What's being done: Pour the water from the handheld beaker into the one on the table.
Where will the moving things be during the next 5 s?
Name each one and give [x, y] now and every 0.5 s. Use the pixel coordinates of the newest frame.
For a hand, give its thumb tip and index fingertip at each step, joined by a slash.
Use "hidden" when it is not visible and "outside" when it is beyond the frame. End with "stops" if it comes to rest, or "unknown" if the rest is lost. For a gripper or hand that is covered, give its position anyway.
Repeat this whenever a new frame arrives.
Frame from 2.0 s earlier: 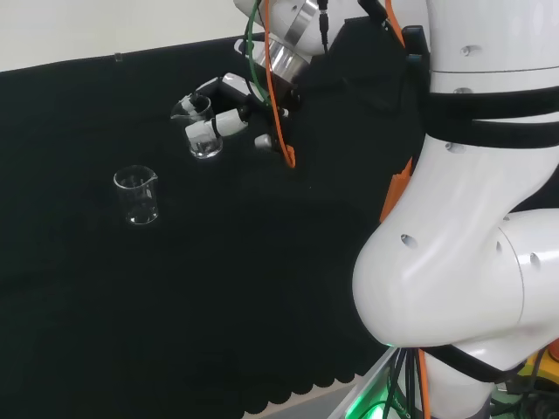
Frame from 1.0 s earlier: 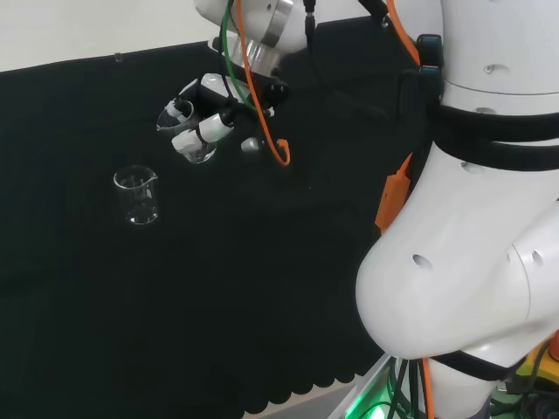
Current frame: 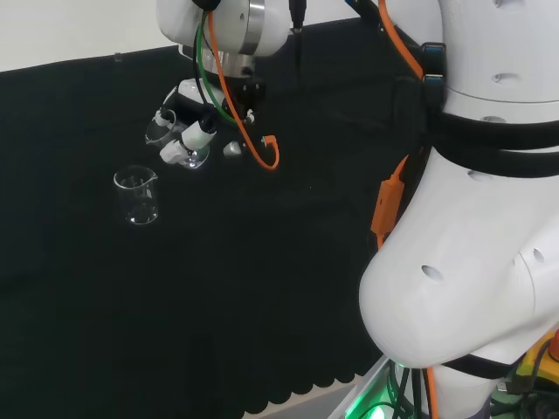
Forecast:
clear glass beaker: [177, 140] [173, 142] [169, 144] [166, 147] stops
five-fingered robot hand: [163, 156]/[158, 119] [160, 159]/[154, 122] [156, 162]/[150, 125] [153, 165]/[146, 128] [154, 167]/[146, 131] [153, 170]/[145, 133] [153, 173]/[143, 135] [154, 174]/[144, 136] stops

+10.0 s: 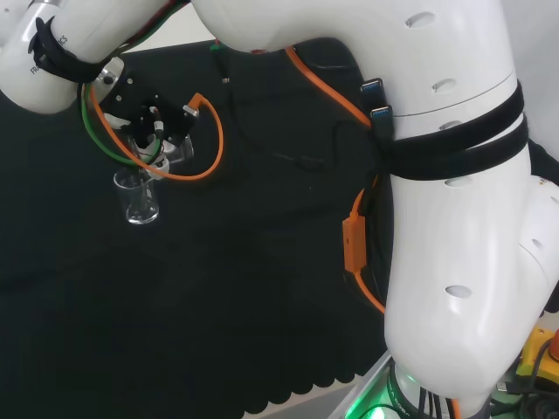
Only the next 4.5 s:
clear glass beaker: [162, 149] [159, 149] [152, 149] [151, 149] [154, 149] [148, 145] [153, 142] [159, 136] [158, 129] [153, 125]
five-fingered robot hand: [158, 176]/[143, 141] [155, 176]/[140, 141] [149, 176]/[134, 141] [148, 176]/[133, 141] [151, 176]/[135, 141] [145, 172]/[130, 137] [147, 168]/[134, 132] [152, 159]/[140, 123] [149, 154]/[138, 116] [142, 149]/[131, 110]

